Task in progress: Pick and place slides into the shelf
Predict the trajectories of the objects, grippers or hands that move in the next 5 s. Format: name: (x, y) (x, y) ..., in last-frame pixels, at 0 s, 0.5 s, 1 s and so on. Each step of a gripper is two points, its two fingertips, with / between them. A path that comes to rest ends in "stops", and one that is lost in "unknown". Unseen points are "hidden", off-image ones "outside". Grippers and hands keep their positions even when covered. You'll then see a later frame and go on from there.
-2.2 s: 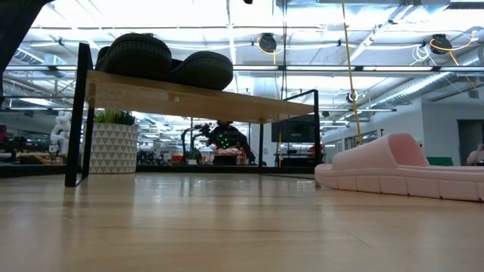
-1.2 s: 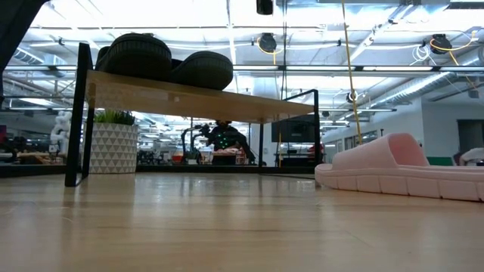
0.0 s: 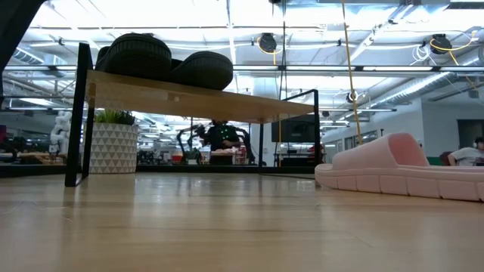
pink slide sandal: hidden hidden (269, 2) (267, 40) (266, 74) (274, 83) (277, 85) (273, 86) (276, 88) (280, 90) (281, 92)
robot's right gripper: outside outside outside (268, 43)/(268, 43) (269, 76)/(269, 76) (275, 90)/(275, 90) (276, 90)/(276, 90) (272, 89)/(272, 89) (275, 98)/(275, 98) (279, 96)/(280, 96) (277, 100)/(279, 100)

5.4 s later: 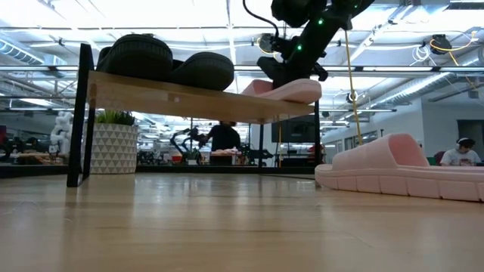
pink slide sandal: (401, 172) (401, 172) (401, 172) (401, 172) (401, 172) (400, 172) (396, 172) (385, 143) (372, 72) (358, 2) (282, 7)
robot's right gripper: (272, 98)/(280, 97) (268, 68)/(277, 73) (287, 54)/(294, 59) (382, 47)/(374, 60) (439, 100)/(421, 107) (419, 143)/(406, 144) (404, 161)/(398, 161) (375, 159)/(375, 159) (380, 137)/(380, 137) outside outside

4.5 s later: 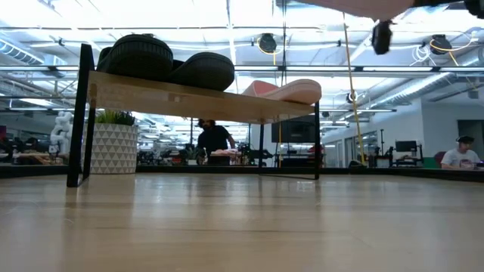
pink slide sandal: (358, 2) (282, 7) (236, 25) (236, 55) (240, 73) (245, 82) (249, 84) stops
robot's right gripper: outside outside (238, 32)/(238, 32) (243, 53)/(243, 53) (241, 74)/(241, 74) (246, 79)/(246, 79) (249, 86)/(249, 86) (250, 91)/(250, 91) (250, 89)/(250, 89) (245, 90)/(249, 91) (240, 89)/(248, 92)

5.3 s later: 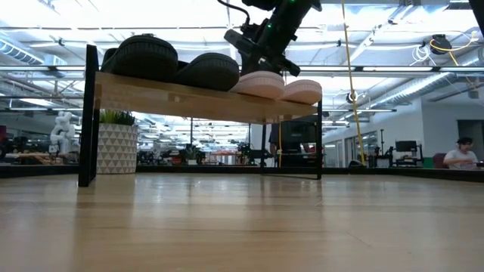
robot's right gripper: (240, 88)/(248, 91) (243, 90)/(251, 93) (245, 93)/(253, 96) (255, 78)/(263, 82) (304, 33)/(311, 39) outside outside outside outside outside (398, 17)/(396, 25)

